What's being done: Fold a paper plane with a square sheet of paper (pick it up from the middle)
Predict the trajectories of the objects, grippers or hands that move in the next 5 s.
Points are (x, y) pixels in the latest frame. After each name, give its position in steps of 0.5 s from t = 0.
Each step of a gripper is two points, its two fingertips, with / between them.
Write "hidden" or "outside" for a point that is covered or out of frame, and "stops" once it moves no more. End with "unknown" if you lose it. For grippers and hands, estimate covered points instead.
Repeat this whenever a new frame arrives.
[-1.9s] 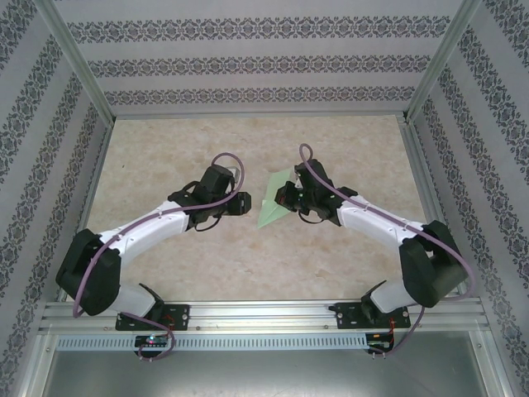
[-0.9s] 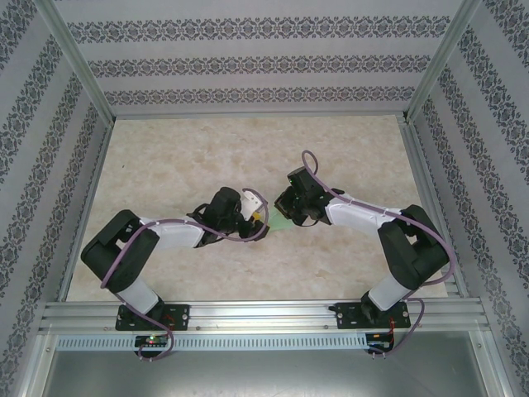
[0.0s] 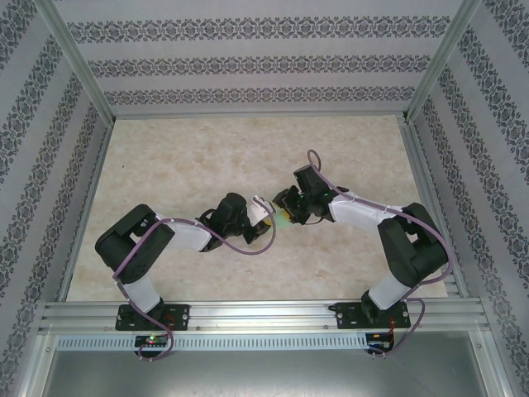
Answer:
robot's left gripper: (268, 220)/(270, 224) (269, 223)/(269, 223) (266, 229)/(266, 229) (265, 228)/(266, 228) (262, 226)/(265, 226) (249, 211)/(260, 211) (253, 216)/(260, 215) (262, 223)/(265, 223) (264, 222)/(267, 222) (264, 226)/(266, 225) (263, 227)/(266, 226)
robot's right gripper: (275, 205)/(282, 213) (289, 207)/(298, 215) (276, 217)/(282, 221) (273, 216)/(279, 220) (272, 217)/(282, 222) stops

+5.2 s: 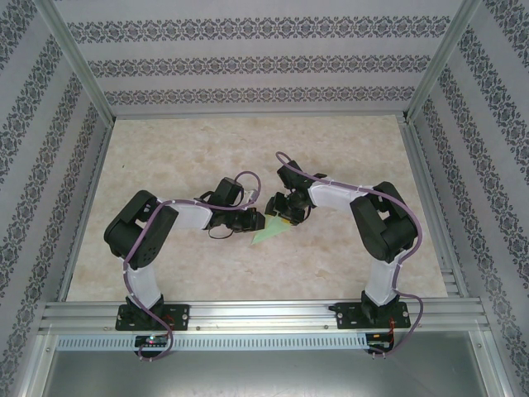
robot's right gripper: (271, 217)/(284, 223) (271, 218)/(284, 224) (272, 219)/(284, 224) (272, 219)/(284, 224) (272, 219)/(284, 225) (270, 217)/(283, 222) (274, 204)/(285, 208) (270, 218)/(271, 218) (268, 220)/(268, 220) (277, 211)/(277, 211) (269, 205)/(269, 205)

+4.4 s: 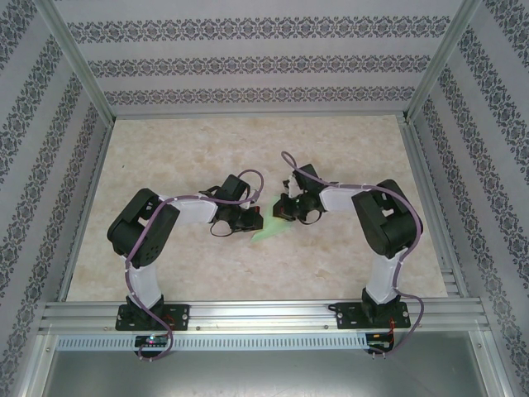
robot's left gripper: (260, 229)/(261, 229) (261, 229)/(261, 228) (260, 228)/(261, 228) (260, 229)/(261, 229) (260, 229)/(261, 229) (261, 228)/(261, 228) (260, 228)/(260, 228) (264, 232)/(267, 231) (260, 236)/(262, 235) (258, 237)/(260, 237) (253, 243)/(254, 243)
robot's right gripper: (273, 216)/(273, 216) (273, 201)/(273, 201) (268, 219)/(269, 219) (285, 207)/(285, 207) (297, 192)/(297, 192) (270, 220)/(270, 220) (268, 220)/(269, 221) stops

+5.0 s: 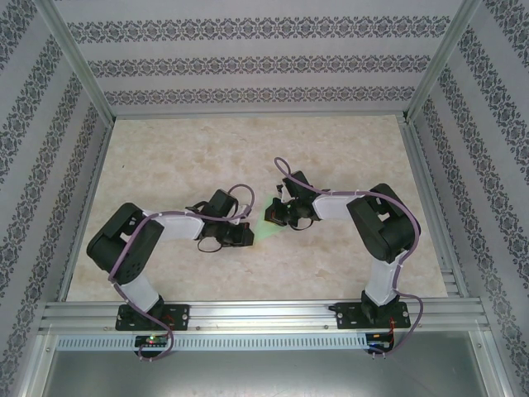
robot's right gripper: (266, 221)/(266, 221) (265, 221)/(265, 221) (265, 221)/(265, 221) (265, 220)/(265, 220) (256, 228)/(257, 228) (257, 231)/(258, 231) (269, 219)/(269, 220) (284, 206)/(284, 206) (298, 190)/(298, 190) (265, 219)/(265, 219) (265, 219)/(265, 219)

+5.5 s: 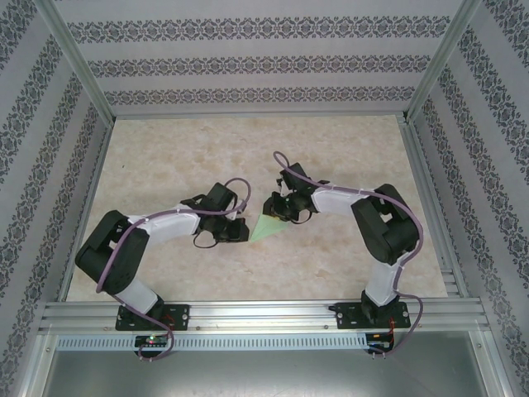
light green folded paper: (274, 218) (272, 218) (271, 218) (267, 207) (260, 190) (256, 181) (254, 180) (237, 181) (230, 191) (236, 206) (236, 206)
robot's left gripper: (245, 239)/(247, 239) (250, 220)/(257, 220) (245, 216)/(253, 215) (229, 214)/(244, 209) (229, 199)/(246, 189) (244, 189)/(249, 179) (247, 181)/(247, 179) (237, 179)/(237, 179) (220, 195)/(220, 195) (236, 197)/(247, 199) (198, 191)/(220, 184)
robot's right gripper: (264, 214)/(269, 216) (278, 202)/(288, 209) (268, 205)/(275, 211) (261, 207)/(262, 208) (259, 181)/(259, 181) (252, 173)/(253, 174) (252, 175)/(253, 176) (273, 174)/(287, 184) (294, 189)/(315, 201) (302, 198)/(323, 208) (249, 198)/(262, 202)

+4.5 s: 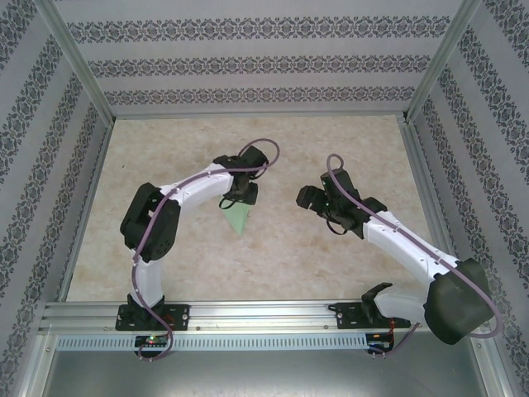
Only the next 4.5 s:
light green folded paper: (236, 206) (236, 206) (236, 206) (244, 209) (257, 215) (260, 215) stops
robot's left gripper: (236, 197)/(248, 199) (197, 191)/(220, 184) (177, 199)/(202, 187) (181, 197)/(206, 186) (187, 196)/(211, 185) (195, 200)/(217, 188) (209, 204)/(227, 191) (223, 215)/(241, 203) (234, 224)/(249, 214) (237, 223)/(252, 213)
robot's right gripper: (302, 198)/(323, 208) (248, 199)/(261, 202) (222, 211)/(231, 213) (226, 221)/(235, 222) (254, 236)/(264, 234) (253, 214)/(265, 217) (255, 220)/(264, 224) (257, 217)/(265, 222) (261, 217)/(266, 222) (266, 218)/(271, 221)

